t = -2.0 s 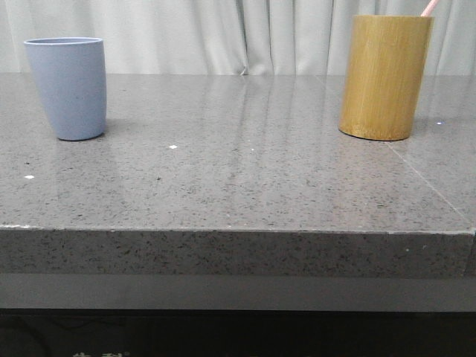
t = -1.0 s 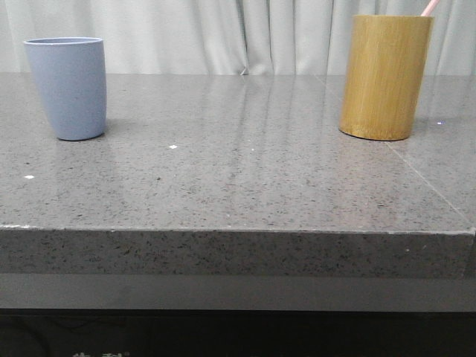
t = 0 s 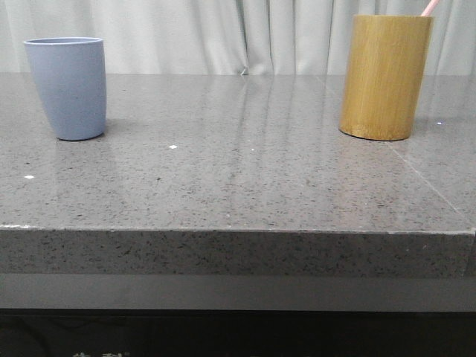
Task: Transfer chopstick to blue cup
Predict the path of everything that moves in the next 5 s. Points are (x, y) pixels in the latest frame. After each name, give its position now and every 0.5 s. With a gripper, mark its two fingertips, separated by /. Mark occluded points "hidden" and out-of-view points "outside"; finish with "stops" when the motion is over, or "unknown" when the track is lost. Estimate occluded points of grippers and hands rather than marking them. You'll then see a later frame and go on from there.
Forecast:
blue cup: (71, 88) (71, 88) (71, 88) (71, 88) (71, 88) (71, 87) (76, 84) (140, 64) (224, 65) (244, 81) (244, 83)
black gripper: outside outside outside outside (10, 36)/(66, 44) (28, 64)/(52, 63) (40, 64)/(51, 63) (105, 41)/(115, 41) (190, 44)/(200, 43) (212, 62)/(222, 61) (212, 64)/(222, 62)

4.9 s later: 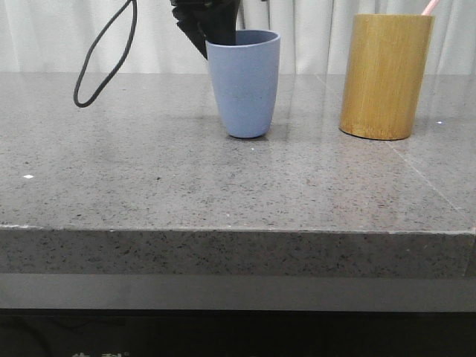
pink chopstick: (401, 55) (401, 55) (401, 55) (401, 55) (400, 54) (400, 54) (399, 47) (399, 16) hidden (242, 18) (265, 42)

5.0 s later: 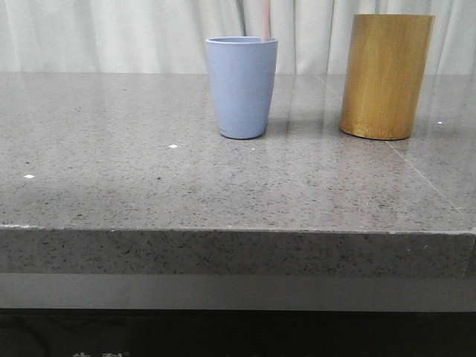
pink chopstick: (266, 42) (264, 51) stops

